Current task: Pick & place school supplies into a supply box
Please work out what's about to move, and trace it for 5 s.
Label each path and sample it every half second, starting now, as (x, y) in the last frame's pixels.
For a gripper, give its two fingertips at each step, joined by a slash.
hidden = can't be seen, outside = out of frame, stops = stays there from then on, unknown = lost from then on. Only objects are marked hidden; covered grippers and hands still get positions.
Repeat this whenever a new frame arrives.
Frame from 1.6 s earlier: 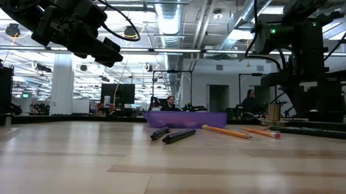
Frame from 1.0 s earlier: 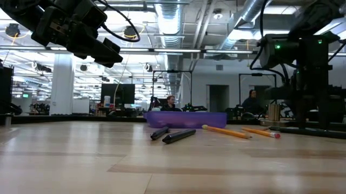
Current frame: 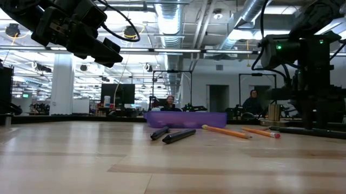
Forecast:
black pen: (314, 129) (314, 126) (314, 123) (301, 113) (267, 94) (234, 81) (206, 96) (196, 105) hidden hidden hidden
robot's left gripper: (121, 59)/(113, 55) (121, 59)/(113, 55) (121, 59)/(113, 55) (121, 59)/(113, 55) (125, 51)/(118, 46) (131, 36)/(125, 27) (134, 38)/(130, 29) (132, 36)/(127, 26) (132, 36)/(128, 26) (129, 43)/(123, 34) (127, 49)/(121, 42)
robot's right gripper: (311, 133)/(319, 133) (315, 133)/(319, 133) (320, 129)/(323, 129) (315, 117)/(316, 117) (267, 95)/(267, 95) (224, 79)/(225, 79) (185, 88)/(185, 88) (186, 105)/(186, 105) (183, 104)/(183, 104) (224, 91)/(226, 90) (265, 104)/(270, 105)

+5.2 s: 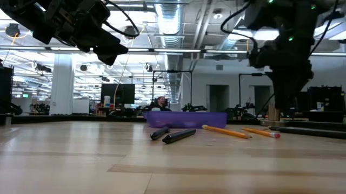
robot's right gripper: (278, 109)/(282, 109) (281, 108)/(285, 109) (277, 110)/(282, 109) (278, 121)/(286, 120) (276, 125)/(285, 123) (276, 125)/(284, 123) (276, 125)/(284, 123) (273, 124)/(282, 122) (273, 123)/(282, 122) (273, 127)/(282, 125) (276, 131)/(285, 129)

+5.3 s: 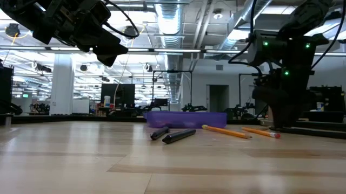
black pen: (297, 130) (300, 130) (301, 130) (302, 130) (297, 117) (273, 99) (232, 83) (207, 94) (189, 99) hidden hidden
robot's left gripper: (127, 50)/(120, 43) (127, 50)/(120, 43) (127, 50)/(120, 43) (127, 50)/(120, 43) (127, 50)/(120, 43) (126, 47)/(119, 39) (126, 33)/(118, 23) (129, 30)/(123, 20) (126, 28)/(120, 18) (126, 28)/(119, 17) (124, 31)/(118, 22)
robot's right gripper: (279, 131)/(287, 130) (283, 131)/(288, 130) (289, 131)/(291, 130) (291, 130)/(292, 130) (294, 119)/(294, 119) (264, 98)/(265, 97) (219, 80)/(219, 80) (195, 90)/(196, 90) (176, 96)/(176, 96) (178, 101)/(178, 101) (193, 106)/(194, 105)

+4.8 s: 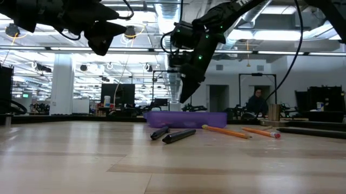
black pen: (314, 133) (314, 133) (314, 133) (314, 133) (314, 133) (314, 133) (314, 133) (311, 133) (309, 133) (288, 114) (253, 92)
robot's left gripper: (126, 28)/(119, 18) (125, 34)/(118, 26) (137, 33)/(132, 27) (137, 37)/(133, 32) (136, 40)/(132, 34) (135, 43)/(131, 37) (135, 44)/(131, 38) stops
robot's right gripper: (181, 102)/(182, 102) (222, 109)/(224, 108) (261, 92)/(261, 89) (290, 105)/(295, 104) (301, 113)/(309, 113) (300, 125)/(308, 122) (303, 138)/(311, 136) (304, 137)/(306, 137) (302, 137)/(303, 137) (283, 117)/(284, 117) (245, 86)/(245, 86)

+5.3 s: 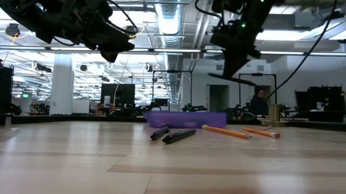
black pen: (232, 79) (218, 89) (204, 100) (190, 110) hidden hidden hidden hidden hidden hidden hidden
robot's left gripper: (134, 46)/(129, 40) (133, 43)/(129, 36) (130, 48)/(126, 40) (125, 51)/(119, 43) (125, 52)/(120, 44) (125, 50)/(117, 44) (139, 55)/(132, 50) (161, 59)/(159, 53) (145, 66)/(150, 61) (155, 60)/(163, 53) (156, 105)/(168, 103)
robot's right gripper: (225, 79)/(225, 79) (200, 92)/(200, 92) (184, 106)/(185, 106) (185, 109)/(186, 109) (188, 97)/(190, 96) (221, 65)/(225, 65) (282, 63)/(285, 61) (265, 70)/(270, 71) (252, 77)/(257, 80) (264, 91)/(269, 94) (278, 87)/(281, 91)

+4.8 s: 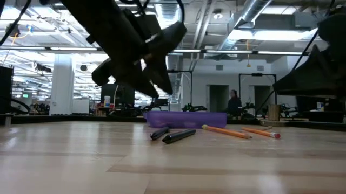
black pen: (159, 133) (159, 133) (149, 133) (151, 133) (146, 132) (148, 108) (164, 74) (185, 87) (184, 109) hidden hidden
robot's left gripper: (160, 94)/(170, 91) (152, 124)/(164, 125) (148, 133)/(161, 134) (143, 145)/(153, 147) (151, 145)/(152, 146) (158, 105)/(159, 105) (171, 79)/(171, 79) (193, 89)/(193, 90) (189, 113)/(190, 114) (183, 110)/(187, 114) (175, 79)/(187, 80)
robot's right gripper: (274, 88)/(277, 92) (278, 87)/(281, 91) (278, 87)/(281, 91) (279, 88)/(282, 91) (280, 89)/(282, 92) (280, 89)/(283, 93) (280, 90)/(283, 93) (281, 91)/(283, 93) (282, 94)/(284, 96) (283, 96)/(285, 99) (293, 99)/(294, 102)

